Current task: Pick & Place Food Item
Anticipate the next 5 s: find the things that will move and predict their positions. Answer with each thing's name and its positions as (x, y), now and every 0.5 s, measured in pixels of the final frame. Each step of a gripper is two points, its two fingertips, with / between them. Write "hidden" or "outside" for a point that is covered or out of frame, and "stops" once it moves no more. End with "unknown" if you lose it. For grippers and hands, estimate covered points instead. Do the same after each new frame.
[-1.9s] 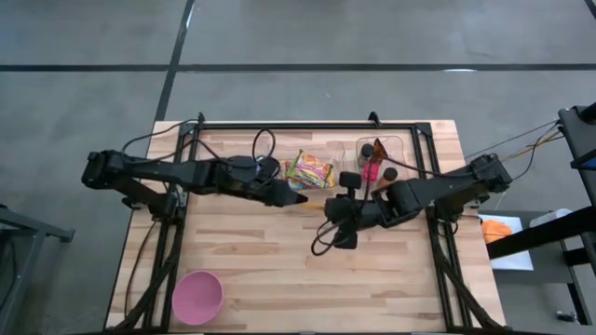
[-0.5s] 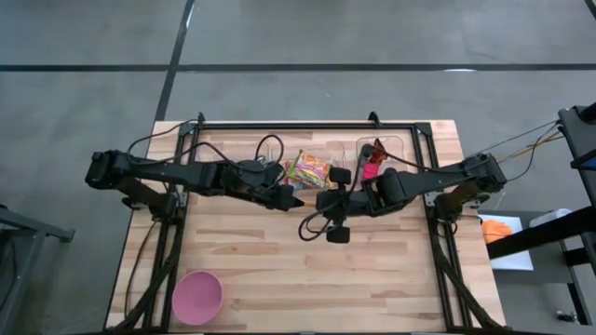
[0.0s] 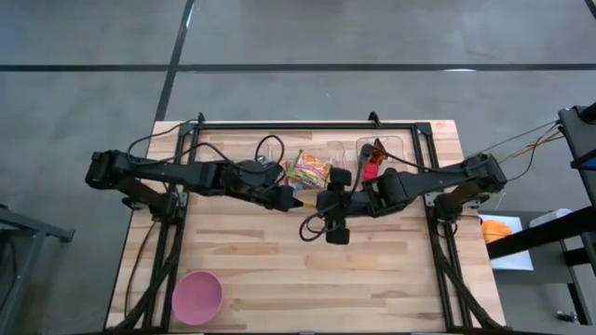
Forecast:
spoon with orange handle: (315, 206) (277, 171) (248, 151) (245, 156) (241, 161) (241, 163) (243, 162) (244, 162) (243, 166) (242, 170) (241, 172)
robot's left gripper: (301, 204)/(302, 204) (272, 175)/(274, 175) (233, 154)/(235, 155) (226, 164)/(227, 164) (228, 162)/(229, 162) (235, 161)/(236, 161) (238, 159)/(240, 159) (237, 161)/(238, 161) (236, 163)/(238, 163) (228, 169)/(233, 169) (231, 164)/(236, 164)
robot's right gripper: (317, 214)/(318, 199) (333, 196)/(338, 177) (361, 181)/(369, 165) (373, 179)/(380, 165) stops

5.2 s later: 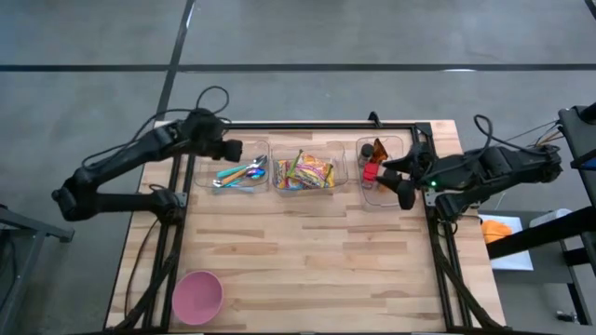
robot's left gripper: (237, 154)/(241, 154) (254, 153)/(255, 156) (253, 174)/(254, 178) (255, 200)/(255, 202) (250, 204)/(250, 205) (247, 200)/(247, 201) (237, 193)/(236, 194) (237, 202)/(236, 203) (240, 205)/(240, 206) stops
robot's right gripper: (375, 178)/(381, 166) (388, 176)/(390, 164) (403, 187)/(397, 174) (413, 206)/(402, 193) (442, 218)/(424, 203) (431, 218)/(414, 203) (414, 225)/(398, 211) (411, 226)/(398, 210) (401, 224)/(389, 209) (389, 223)/(381, 207) (388, 224)/(380, 208)

